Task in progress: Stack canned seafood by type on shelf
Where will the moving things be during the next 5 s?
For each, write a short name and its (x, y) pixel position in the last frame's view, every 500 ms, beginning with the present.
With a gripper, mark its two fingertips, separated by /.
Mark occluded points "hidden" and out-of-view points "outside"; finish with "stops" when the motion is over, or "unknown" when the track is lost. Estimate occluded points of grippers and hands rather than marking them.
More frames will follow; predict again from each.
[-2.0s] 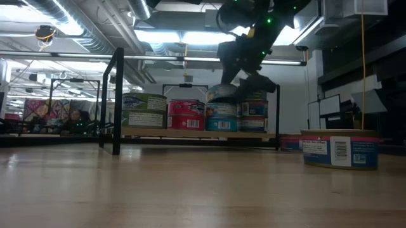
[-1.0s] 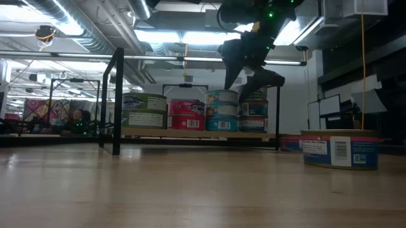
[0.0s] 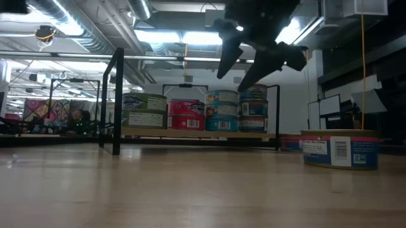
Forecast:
red tuna can: hidden hidden hidden hidden hidden (5, 146) (29, 150) (56, 151) (78, 149) (95, 142) (115, 129)
robot's left gripper: outside outside outside outside outside outside (34, 138)/(34, 138) (77, 136)/(78, 136) (98, 131)/(98, 131) (120, 118)/(120, 118) (136, 86)/(136, 86)
robot's right gripper: (238, 92)/(219, 79) (244, 86)/(221, 80) (244, 86)/(221, 80) (244, 86)/(221, 80) (244, 86)/(221, 80) (243, 84)/(220, 78) (230, 104)/(206, 98) (203, 111)/(179, 99) (198, 142)/(174, 126) (184, 145)/(159, 124) (184, 143)/(157, 115)

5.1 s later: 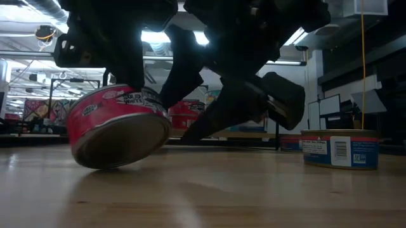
red tuna can: (119, 127) (134, 123) (148, 118) (153, 120) (171, 86) (190, 51) (189, 66) (185, 83) (185, 87) stops
robot's left gripper: (136, 86)/(136, 86) (148, 77)/(148, 77) (163, 72)/(163, 72) (150, 65)/(158, 52) (136, 1)/outside outside (156, 14)/(156, 10) (161, 21)/(161, 17) stops
robot's right gripper: (182, 141)/(155, 112) (178, 137)/(151, 108) (174, 133)/(157, 115) (178, 134)/(162, 118) (204, 110)/(189, 97) (210, 55)/(204, 44) (200, 75)/(196, 67) (192, 88)/(189, 80) (195, 94)/(192, 87) stops

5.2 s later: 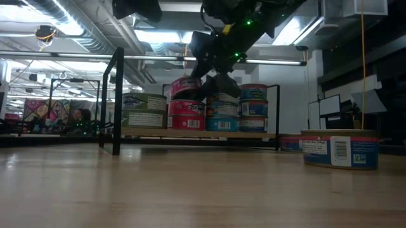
robot's left gripper: (160, 21)/(161, 18) (160, 21)/(161, 18) (160, 21)/(161, 18) (160, 21)/(161, 18) (174, 18)/(175, 14) outside outside (283, 44)/(290, 35) (297, 17)/(305, 5) (311, 76)/(322, 67) (298, 123)/(311, 117)
robot's right gripper: (196, 98)/(190, 84) (197, 93)/(189, 79) (202, 96)/(191, 83) (203, 98)/(193, 85) (211, 83)/(201, 69) (268, 41)/(254, 35) (357, 30)/(329, 42) (370, 47)/(338, 55) (370, 76)/(342, 81) (350, 88)/(331, 92) (343, 82)/(324, 88)

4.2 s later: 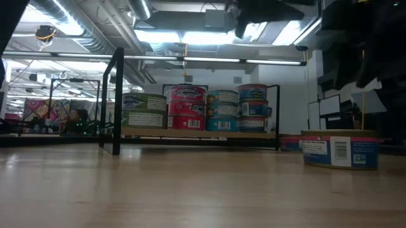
blue can with pink stripe: (340, 149) (341, 149) (342, 149) (341, 150) (339, 150) (337, 150) (331, 149) (318, 138) (295, 129) (289, 115) (287, 127)
robot's left gripper: (306, 15)/(315, 2) (306, 107)/(318, 100) (297, 129)/(310, 123) (297, 141)/(311, 135) (302, 140)/(309, 137) (304, 138)/(305, 138) (306, 133)/(306, 133) (303, 115)/(303, 115) (287, 105)/(287, 105) (285, 87)/(285, 87) (285, 98)/(285, 98)
robot's right gripper: (360, 87)/(337, 90) (349, 86)/(330, 91) (337, 79)/(319, 85) (338, 79)/(320, 85) (338, 79)/(320, 85) (345, 77)/(323, 85) (341, 76)/(327, 87) (341, 76)/(327, 87) (340, 76)/(326, 87) (330, 79)/(319, 86) (326, 80)/(317, 86)

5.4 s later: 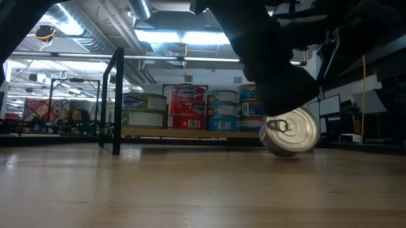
blue can with pink stripe: (289, 132) (292, 133) (284, 133) (275, 132) (267, 132) (259, 132) (256, 132) (256, 132) (256, 132) (259, 132) (268, 132)
robot's left gripper: (289, 101)/(289, 101) (296, 103)/(299, 108) (296, 96)/(304, 106) (293, 75)/(306, 80) (278, 84)/(295, 88) (276, 57)/(284, 48) (268, 67)/(277, 59) (253, 87)/(260, 79) (248, 108)/(252, 104) (248, 117)/(253, 114) (249, 125)/(253, 122)
robot's right gripper: (326, 80)/(317, 86) (327, 80)/(317, 86) (327, 80)/(317, 86) (321, 76)/(312, 83) stops

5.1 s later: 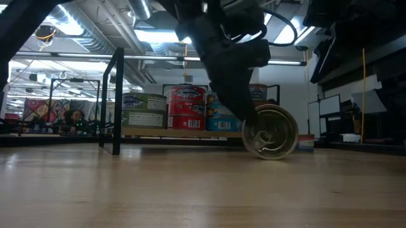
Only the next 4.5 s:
blue can with pink stripe: (270, 132) (283, 107) (296, 82) (291, 55) (261, 61) (256, 72) (255, 73) (254, 73) (252, 75) (249, 77)
robot's left gripper: (252, 126)/(255, 122) (254, 129)/(257, 125) (270, 100)/(279, 84) (274, 60)/(282, 40) (251, 64)/(257, 48) (245, 74)/(252, 59) (245, 75)/(252, 60) (244, 79)/(252, 63) (242, 81)/(252, 64) (235, 87)/(246, 70)
robot's right gripper: (321, 76)/(312, 83) (321, 76)/(312, 83) (321, 72)/(311, 77) (312, 54)/(309, 52) (301, 46)/(305, 39) (279, 42)/(283, 32) (264, 46)/(269, 40) (256, 67)/(261, 60) stops

